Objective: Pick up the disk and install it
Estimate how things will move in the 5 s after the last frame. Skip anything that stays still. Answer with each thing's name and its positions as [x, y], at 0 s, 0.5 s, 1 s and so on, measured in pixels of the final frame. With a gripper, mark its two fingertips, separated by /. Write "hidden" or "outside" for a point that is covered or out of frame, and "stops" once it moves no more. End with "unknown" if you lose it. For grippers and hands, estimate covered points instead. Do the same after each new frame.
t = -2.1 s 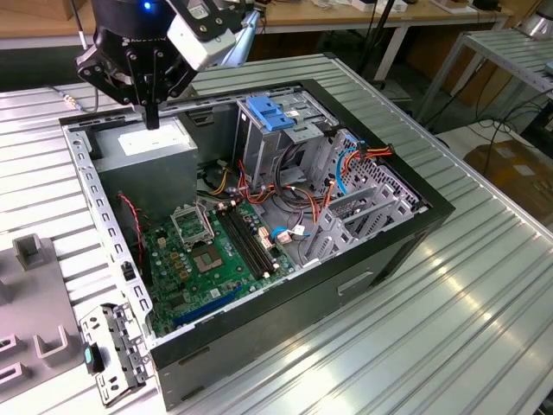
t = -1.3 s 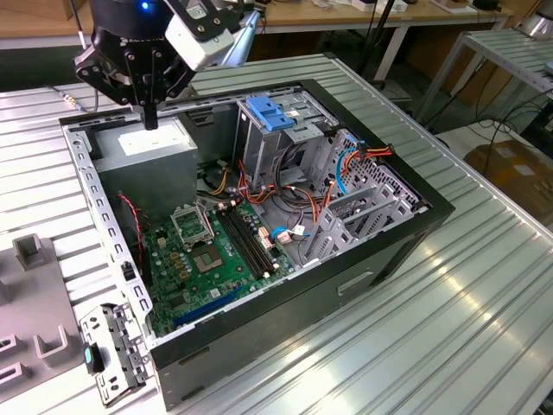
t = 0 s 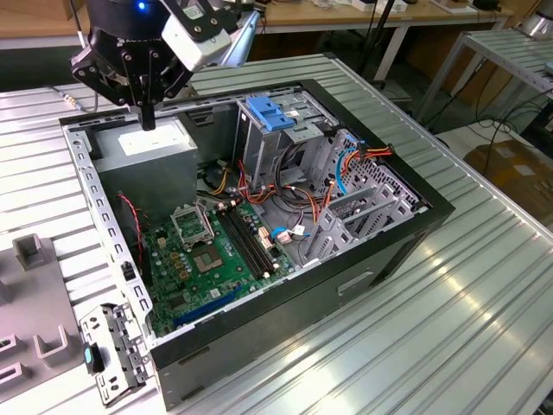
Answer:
gripper: [150, 129]/[149, 129] [148, 129]/[148, 129] [146, 130]/[146, 130] [140, 131]/[140, 131] [130, 132]/[130, 132] [123, 133]/[122, 133] [117, 134]/[116, 134] [109, 136]/[108, 136] [102, 137]/[101, 137] [96, 138]/[95, 138] [90, 140]/[89, 140]

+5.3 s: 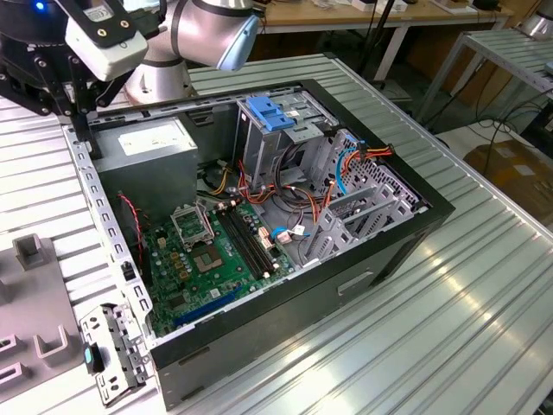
gripper: [86, 140]/[86, 140] [80, 142]/[80, 142] [74, 143]/[73, 143] [67, 144]/[67, 144] [57, 145]/[56, 145] [38, 146]/[38, 146] [17, 147]/[16, 147] outside outside outside outside

